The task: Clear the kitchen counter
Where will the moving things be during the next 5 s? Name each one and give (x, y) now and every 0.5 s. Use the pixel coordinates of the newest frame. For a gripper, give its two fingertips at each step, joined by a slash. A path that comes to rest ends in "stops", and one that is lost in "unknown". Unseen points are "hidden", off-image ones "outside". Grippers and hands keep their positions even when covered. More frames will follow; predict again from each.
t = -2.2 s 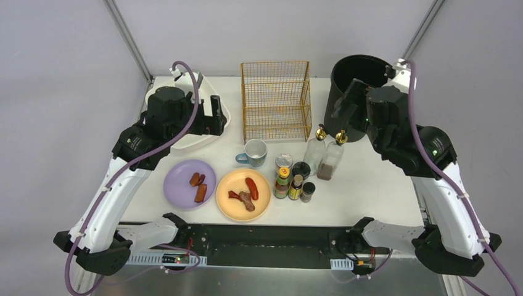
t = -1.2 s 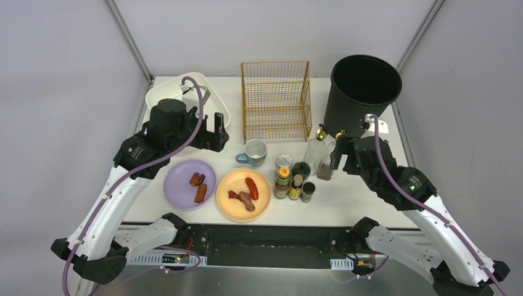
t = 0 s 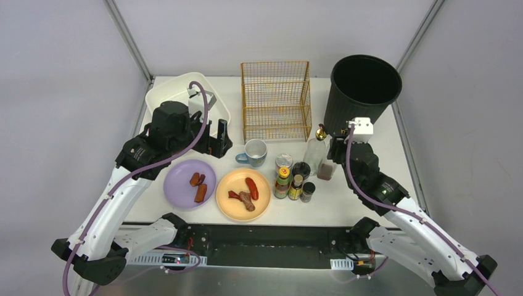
glass dispenser bottle with brown liquid: (331, 158) (335, 155) (339, 152) (348, 135) (347, 104) (324, 68) (301, 51) (292, 51) (290, 60) (289, 70) (291, 75)
robot's left gripper: (208, 133)/(232, 143) (208, 133)/(232, 143) (208, 134)/(232, 144) (208, 135)/(231, 145) (209, 137)/(232, 148) (209, 140)/(232, 151) (210, 142)/(232, 153) stops
robot's right gripper: (332, 139)/(346, 139) (335, 140)/(343, 140) (340, 140)/(348, 140) (358, 114)/(368, 113) (348, 79)/(358, 77) (318, 38)/(327, 36) (301, 23)/(309, 22) (294, 23)/(301, 22) (291, 39)/(298, 37) (291, 49)/(297, 48) (291, 56)/(297, 55)

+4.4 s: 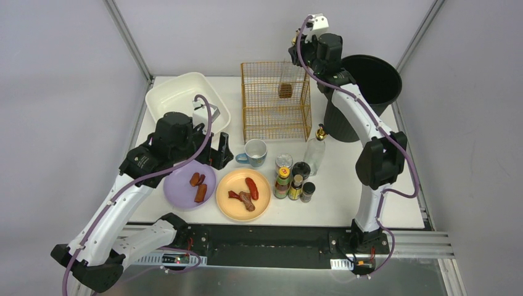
glass dispenser bottle with brown liquid: (288, 70) (291, 75) (293, 79) stops
robot's right gripper: (291, 48)/(297, 47) (291, 55)/(297, 54) (291, 61)/(297, 59) (291, 63)/(297, 62) (287, 67)/(302, 64) (294, 60)/(315, 56) (320, 89)/(344, 85) (333, 141)/(355, 136) (322, 161)/(340, 155) (313, 147)/(330, 141) (309, 139)/(322, 135)

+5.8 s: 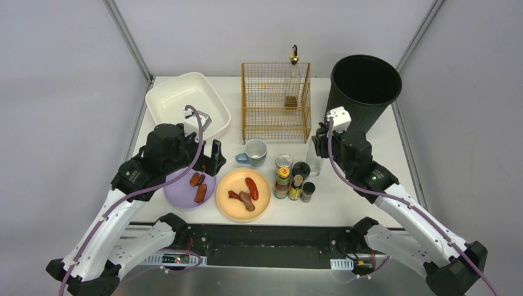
clear glass dispenser bottle: (316, 152) (314, 127) (310, 99) (298, 78) (283, 64) (270, 52) (269, 56) (269, 63) (269, 73) (269, 82) (269, 82)
robot's right gripper: (313, 136)/(321, 133) (323, 108)/(332, 105) (311, 72)/(321, 69) (284, 44)/(293, 41) (261, 27)/(270, 24) (262, 19)/(271, 17) (265, 21)/(274, 19) (262, 36)/(270, 34) (263, 58)/(270, 57) (264, 62)/(271, 60) (258, 49)/(276, 45)

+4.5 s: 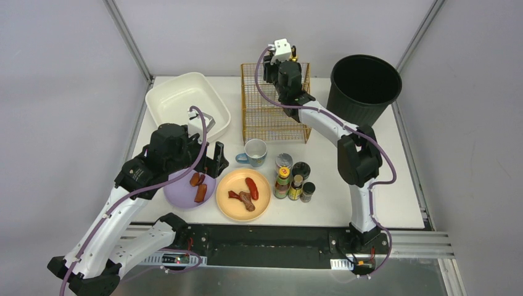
green-labelled sauce bottle with yellow cap: (282, 183) (282, 183) (282, 183) (282, 183) (282, 183) (282, 183) (282, 183) (282, 183) (278, 183) (270, 148) (267, 113)
robot's left gripper: (207, 150)/(228, 162) (207, 150)/(228, 162) (207, 150)/(229, 161) (209, 151)/(231, 159) (202, 155)/(226, 160) (198, 157)/(223, 161) stops
robot's right gripper: (264, 62)/(271, 60) (258, 49)/(276, 45) (270, 63)/(292, 56) (289, 121)/(308, 114) (284, 164)/(302, 155) (276, 172)/(293, 163) (276, 176)/(288, 170) (280, 177)/(288, 173) (278, 174)/(286, 169) (268, 135)/(277, 130) (264, 98)/(273, 95)

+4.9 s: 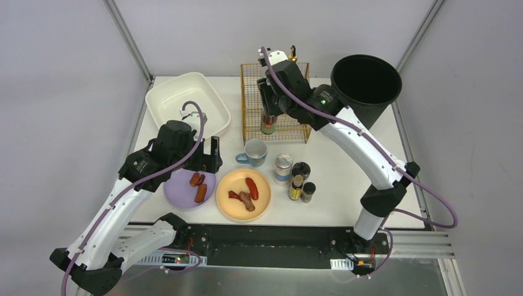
green-labelled sauce bottle with yellow cap: (269, 117) (261, 96) (258, 91) (257, 94) (256, 103) stops
robot's right gripper: (265, 104)/(274, 100) (258, 77)/(267, 75) (255, 70)/(264, 68) (253, 75)/(261, 73) (251, 90)/(258, 89) (251, 92)/(259, 90) (246, 91)/(264, 87) (266, 103)/(288, 98) (276, 142)/(298, 135) (271, 157)/(292, 150) (274, 168)/(294, 160)

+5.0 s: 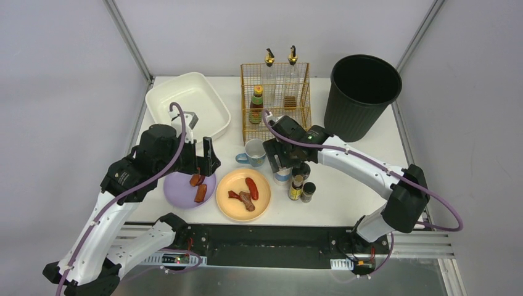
blue-labelled shaker with silver lid: (283, 168) (282, 168) (285, 148) (291, 113) (282, 94) (277, 91) (276, 96) (275, 103) stops
robot's right gripper: (274, 168)/(293, 161) (275, 169)/(289, 163) (275, 150)/(290, 143) (286, 111)/(302, 107) (276, 91)/(292, 88) (272, 87)/(287, 85) (270, 94)/(284, 92) (270, 98)/(284, 97) (270, 100)/(285, 100) (270, 100)/(287, 101) (284, 103)/(305, 103)

